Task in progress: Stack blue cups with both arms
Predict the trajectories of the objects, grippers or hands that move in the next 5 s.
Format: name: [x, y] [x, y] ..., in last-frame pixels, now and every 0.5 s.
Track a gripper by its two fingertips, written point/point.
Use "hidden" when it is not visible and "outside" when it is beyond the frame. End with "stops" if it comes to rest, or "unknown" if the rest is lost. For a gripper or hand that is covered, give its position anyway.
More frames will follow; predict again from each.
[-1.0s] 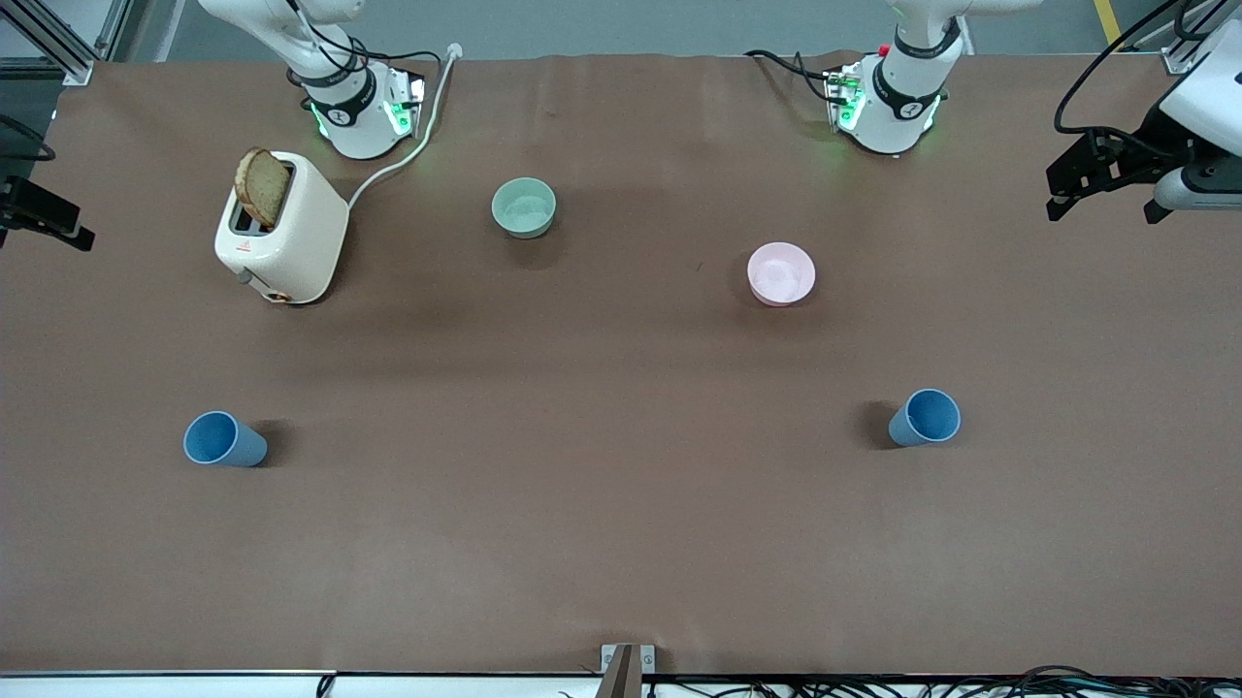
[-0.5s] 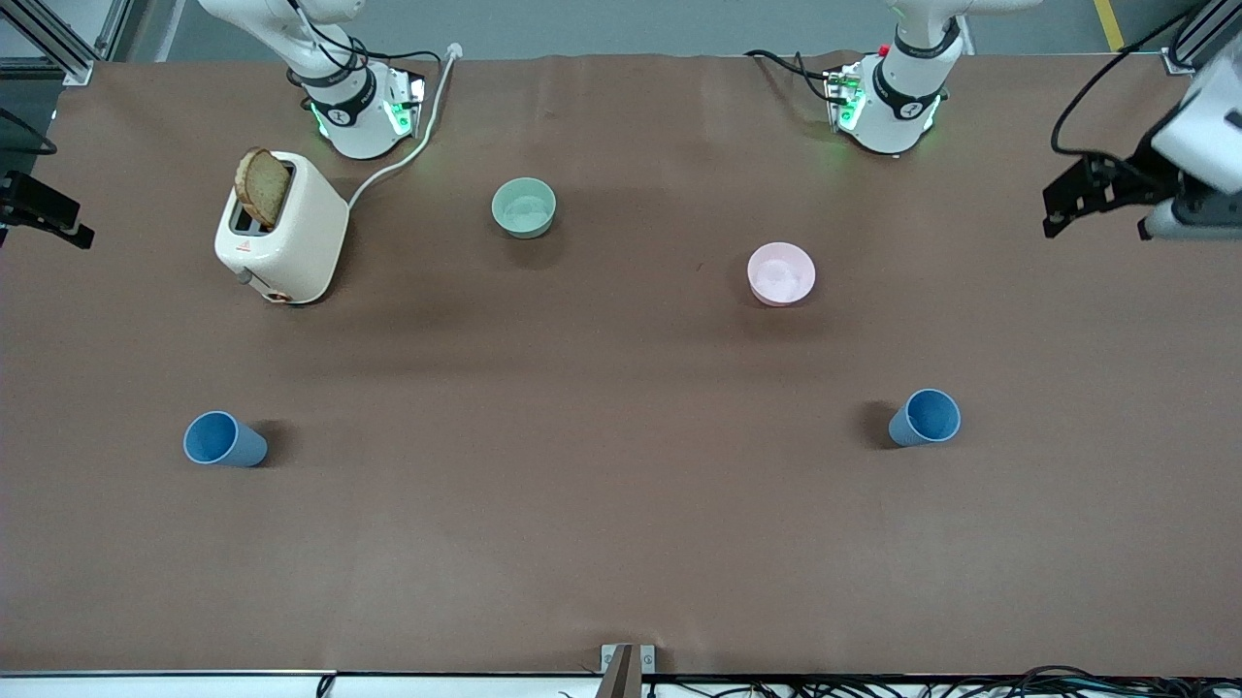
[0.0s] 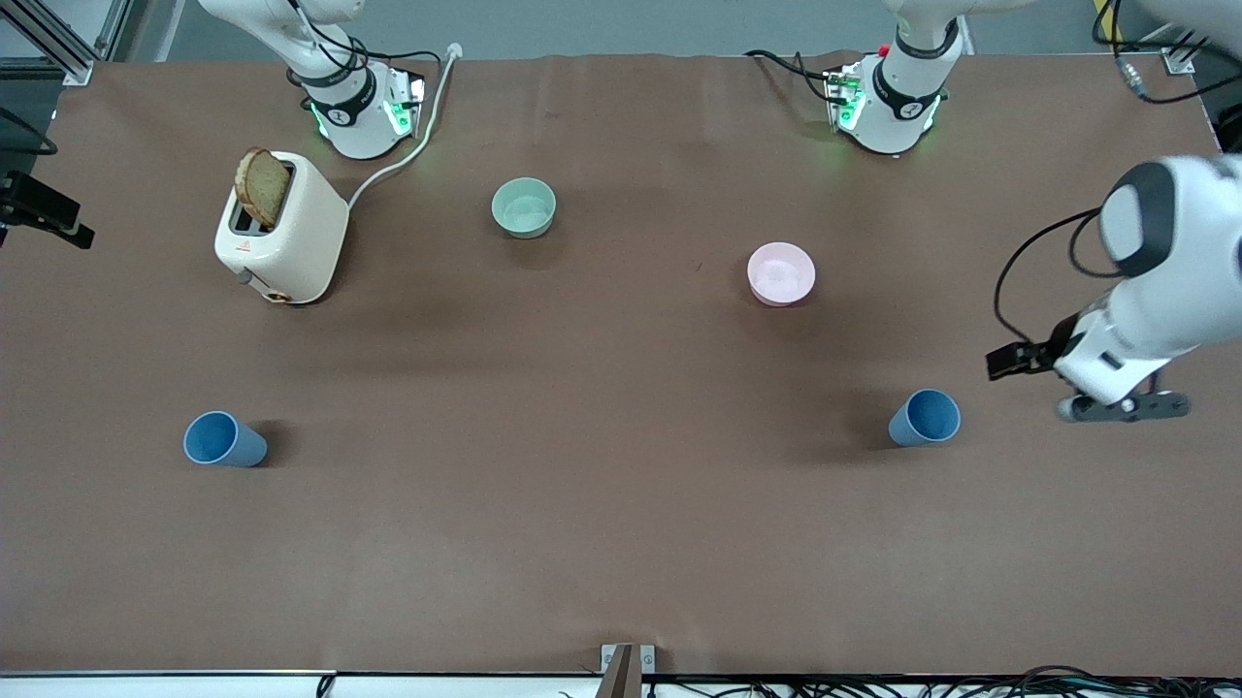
blue cup: [926, 417] [924, 417] [879, 409] [821, 397] [677, 342] [643, 354] [647, 364] stops
blue cup: [225, 440] [225, 440] [225, 440] [225, 440] [226, 440] [240, 431] [291, 394] [395, 370] [519, 352] [628, 336] [637, 338]
robot's left gripper: [996, 375]/[1060, 371] [950, 406]/[995, 405] [937, 414]/[941, 413] [838, 399]/[840, 399] [694, 338]/[696, 337] [662, 352]/[665, 352] [666, 383]/[703, 369] [818, 345]/[892, 329] [951, 268]/[1043, 267] [1029, 241]/[1122, 243] [1041, 216]/[1135, 217]
robot's right gripper: [6, 239]/[88, 241] [23, 319]/[97, 324] [102, 414]/[162, 419] [145, 436]/[193, 437] [177, 446]/[209, 447] [211, 432]/[214, 432] [250, 395]/[252, 395] [416, 327]/[419, 328] [542, 324]/[544, 325] [610, 323]/[613, 324] [626, 322]/[628, 323]

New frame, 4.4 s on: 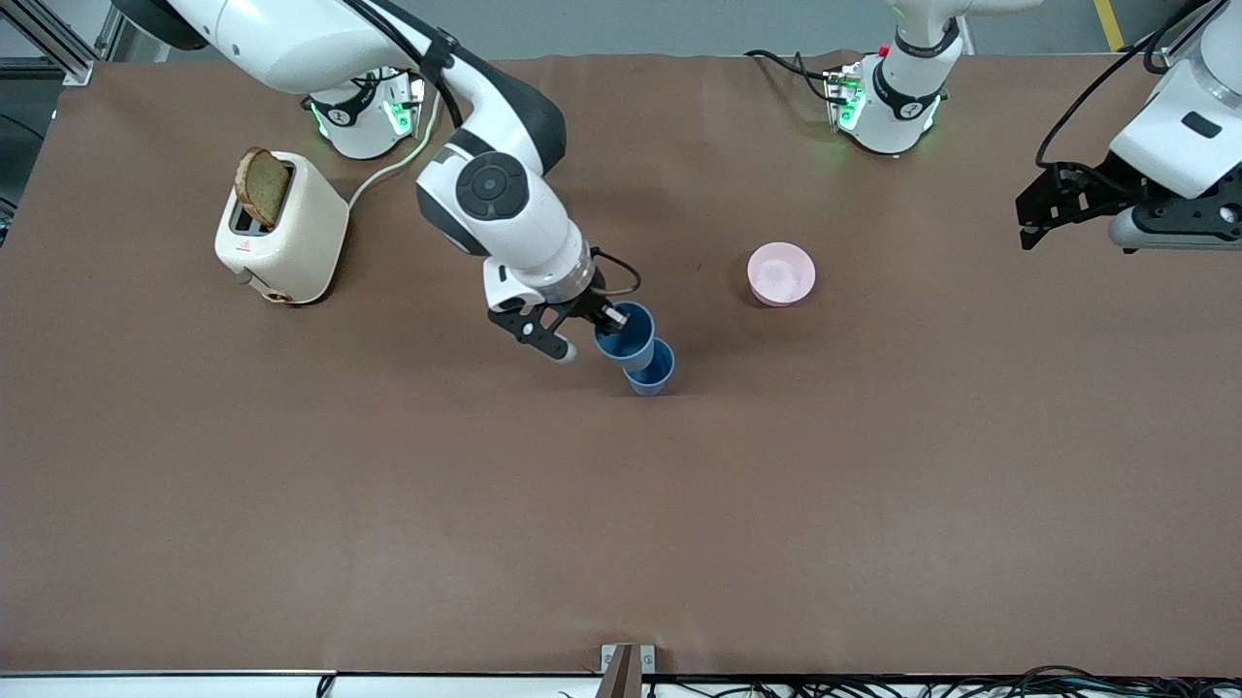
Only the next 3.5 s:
blue cup: [627, 335] [636, 338] [644, 340] [648, 345] [648, 352] stops
robot's left gripper: [1026, 244]/[1119, 247] [1041, 217]/[1135, 219] [1071, 211]/[1166, 214] [1086, 207]/[1183, 212] [1071, 208]/[1167, 214] stops
robot's right gripper: [605, 326]/[607, 327] [625, 319]/[627, 320] [628, 325]/[631, 327] [620, 328]/[635, 334] [539, 350]/[593, 368] [332, 340]/[400, 360] [100, 270]/[177, 285] [13, 217]/[95, 228]

